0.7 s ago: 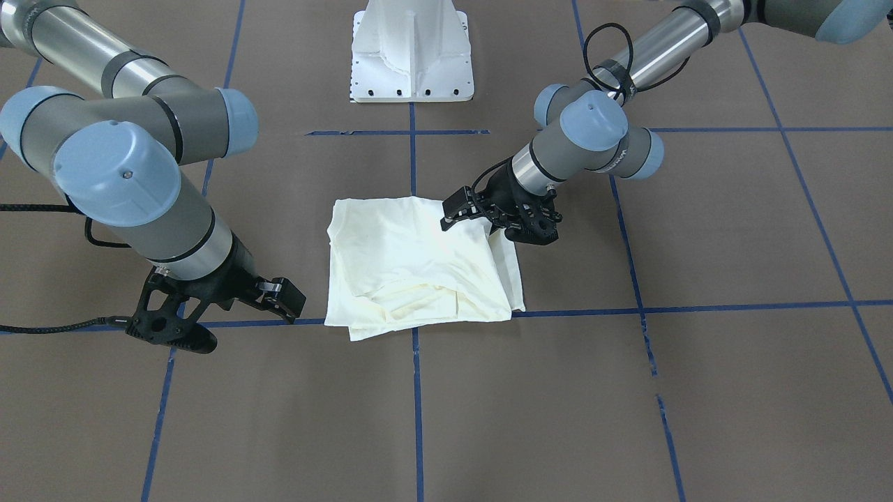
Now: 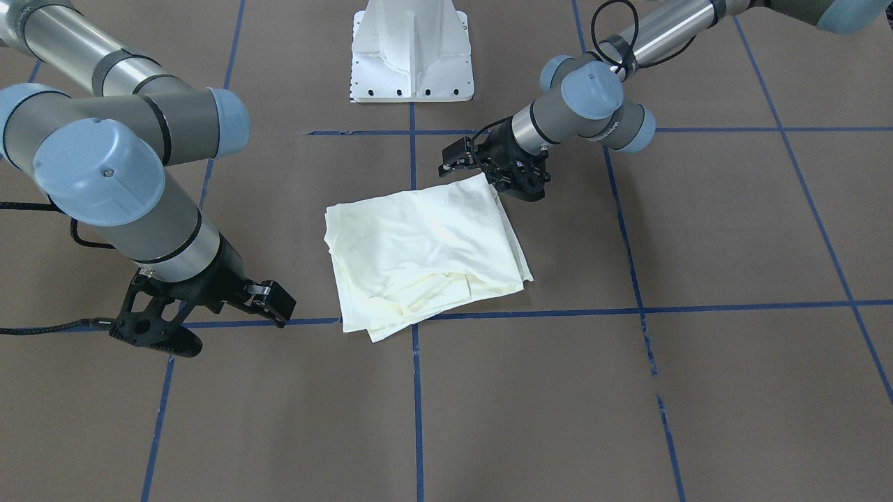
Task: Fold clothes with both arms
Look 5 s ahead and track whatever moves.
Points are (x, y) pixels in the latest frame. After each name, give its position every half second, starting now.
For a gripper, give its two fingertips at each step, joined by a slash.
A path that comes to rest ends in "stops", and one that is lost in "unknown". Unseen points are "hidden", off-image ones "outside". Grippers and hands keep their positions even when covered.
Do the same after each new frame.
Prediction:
robot's left gripper: (477, 187)/(441, 176) (464, 160)/(429, 147) (501, 135)/(468, 119) (596, 178)/(562, 164) (730, 236)/(685, 229) outside outside outside outside outside outside
robot's right gripper: (282, 321)/(224, 308) (277, 318)/(219, 305) (268, 314)/(209, 303) (218, 298)/(158, 290) (168, 299)/(106, 294) (49, 291)/outside outside outside outside outside outside

